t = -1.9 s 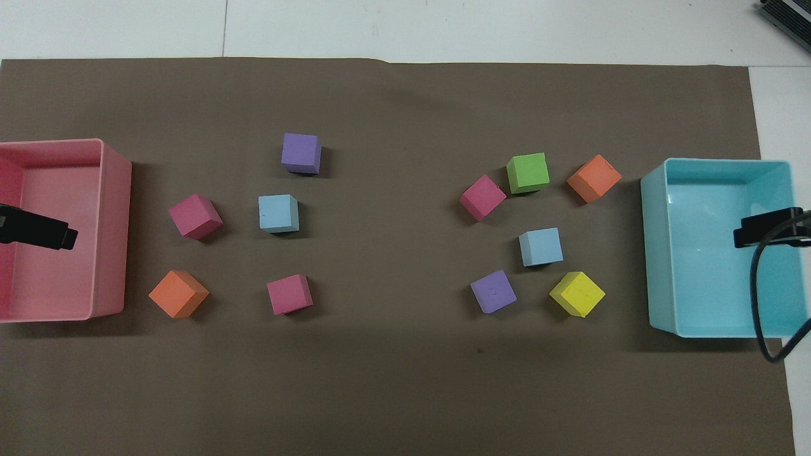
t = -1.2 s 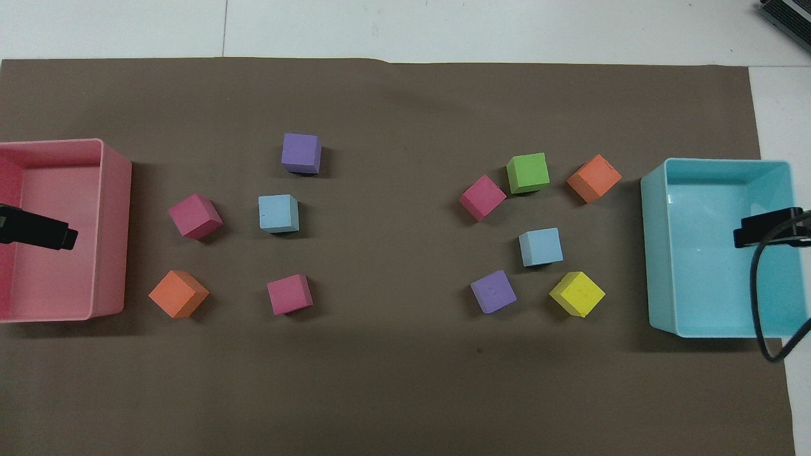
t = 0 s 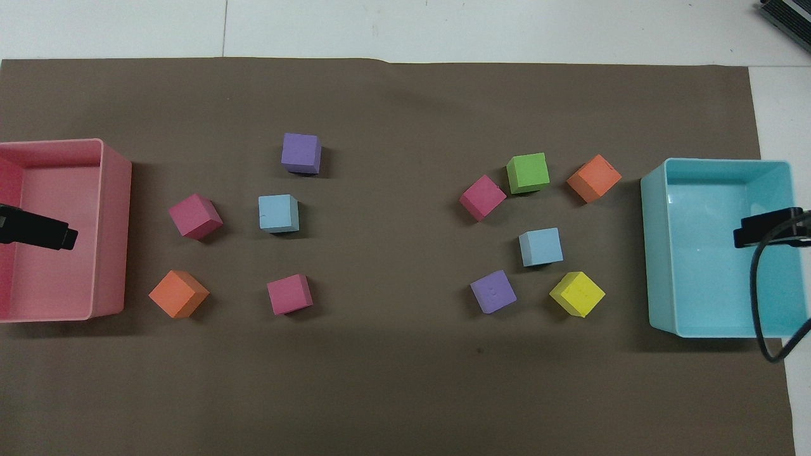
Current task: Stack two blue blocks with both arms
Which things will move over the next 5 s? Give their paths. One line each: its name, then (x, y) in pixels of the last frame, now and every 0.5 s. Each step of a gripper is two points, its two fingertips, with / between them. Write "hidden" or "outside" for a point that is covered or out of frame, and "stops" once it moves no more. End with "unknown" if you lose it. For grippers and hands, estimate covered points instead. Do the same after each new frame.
robot's right gripper: outside/(742, 238) outside/(742, 238) outside/(742, 238) outside/(742, 238) outside/(742, 238) outside/(741, 238) (791, 236)/(718, 235) (723, 224)/(659, 227) (642, 206)/(585, 211) (574, 214)/(526, 220) (569, 235)/(523, 237)

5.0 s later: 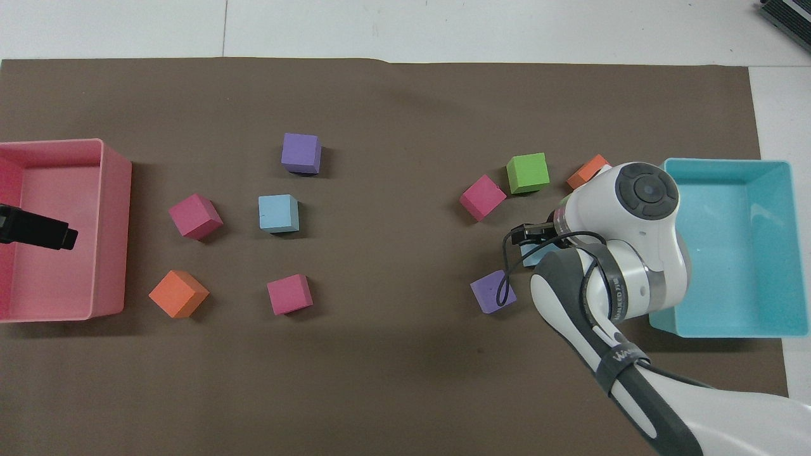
light blue block: (541, 247) (541, 247) (541, 247) (541, 247) (541, 246) (545, 238) (548, 219) (483, 221) (430, 223) hidden hidden
robot's right gripper: (569, 236)/(523, 238) (568, 243)/(523, 245) (565, 246)/(522, 248) (564, 247)/(521, 249) (554, 247)/(527, 248) (565, 227)/(535, 228) (573, 222)/(541, 223) (500, 224)/(468, 221) (436, 229)/(406, 225) (409, 231)/(381, 228) (409, 233)/(381, 232)

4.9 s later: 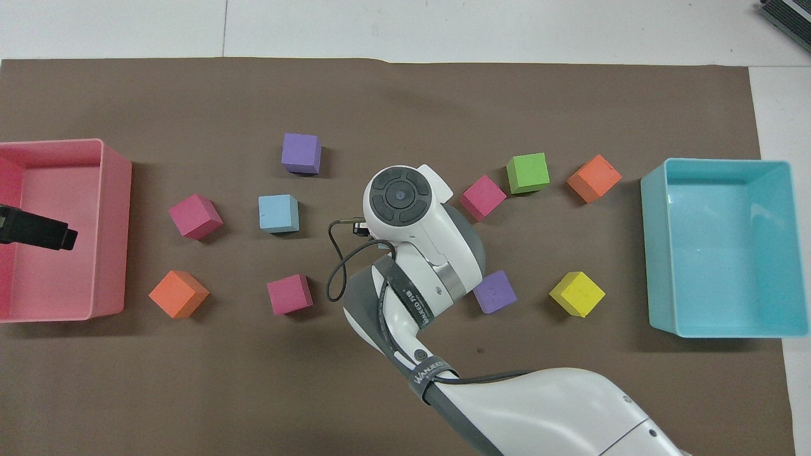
robot's left gripper: (65, 238)/outside (64, 236)/outside (64, 236)/outside (61, 235)/outside (61, 233)/outside (97, 214)/(23, 205) (184, 193)/(119, 186) (237, 190)/(179, 187) (278, 197)/(227, 198) (288, 197)/(240, 198) (297, 201)/(250, 203)
robot's right gripper: (409, 232)/(381, 231) (408, 236)/(381, 235) (408, 241)/(381, 240) (411, 242)/(379, 241) (412, 228)/(365, 227) (462, 196)/(412, 191) (476, 206)/(433, 201) (470, 220)/(439, 214) (448, 226)/(447, 225) (443, 237)/(443, 236) (442, 237)/(442, 237)

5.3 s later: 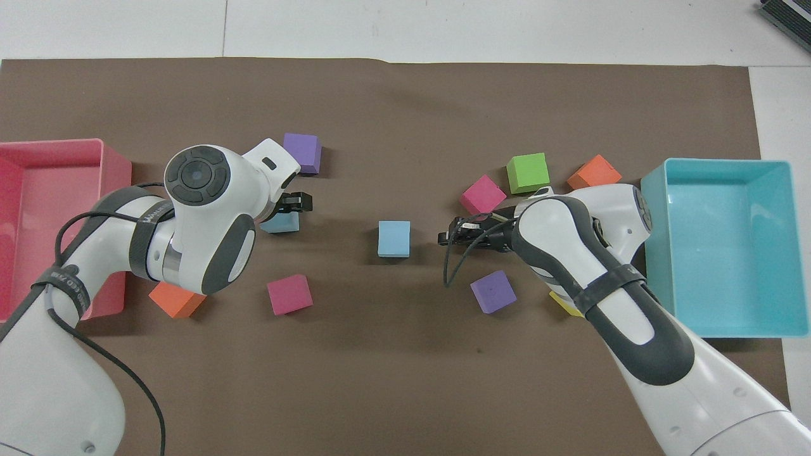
light blue block: (279, 213) (279, 213) (279, 213) (279, 212) (291, 209) (313, 204) hidden hidden hidden hidden hidden
robot's left gripper: (298, 204)/(252, 206) (300, 209)/(256, 211) (301, 212)/(257, 214) (294, 213)/(267, 214) (295, 205)/(267, 206) (338, 203)/(308, 202) (380, 210)/(350, 209) (404, 222)/(374, 222) (409, 229)/(380, 228) stops

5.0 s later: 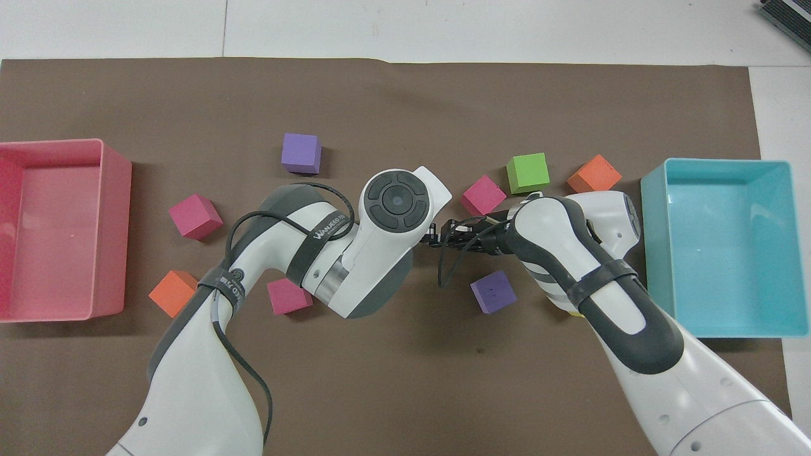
robot's left gripper: (406, 234)/(377, 234) (407, 232)/(378, 231) (407, 235)/(378, 234) (408, 235)/(379, 235) (409, 235)/(380, 235) (409, 234)/(379, 234) (408, 236)/(379, 235) (409, 235)/(376, 235) (415, 229)/(366, 229) (388, 229)/(335, 230) (310, 211)/(254, 210)

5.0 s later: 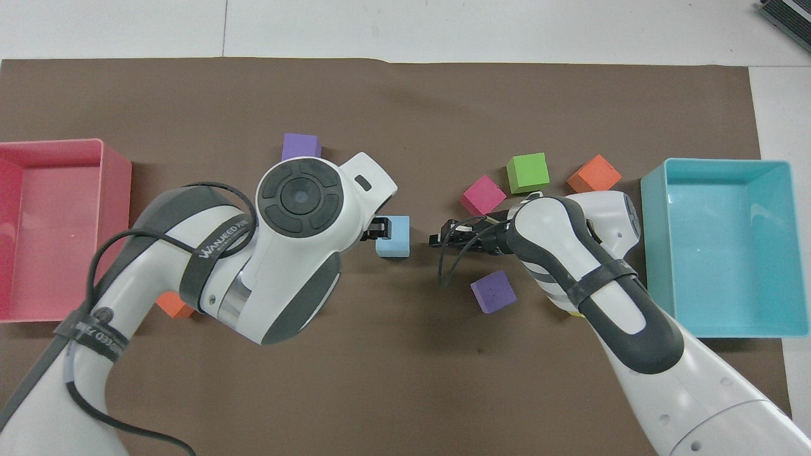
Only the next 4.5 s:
robot's left gripper: (299, 208)/(243, 207) (183, 216)/(118, 210) (94, 230)/(19, 219) (69, 233)/outside (57, 244)/outside (50, 248)/outside stops
robot's right gripper: (433, 237)/(433, 237) (445, 235)/(428, 226) (464, 234)/(435, 217) (513, 223)/(476, 213) (583, 209)/(538, 211) (646, 200)/(588, 200) (713, 207)/(647, 203) (782, 229)/(710, 220) (802, 232)/(729, 232) outside/(738, 235)

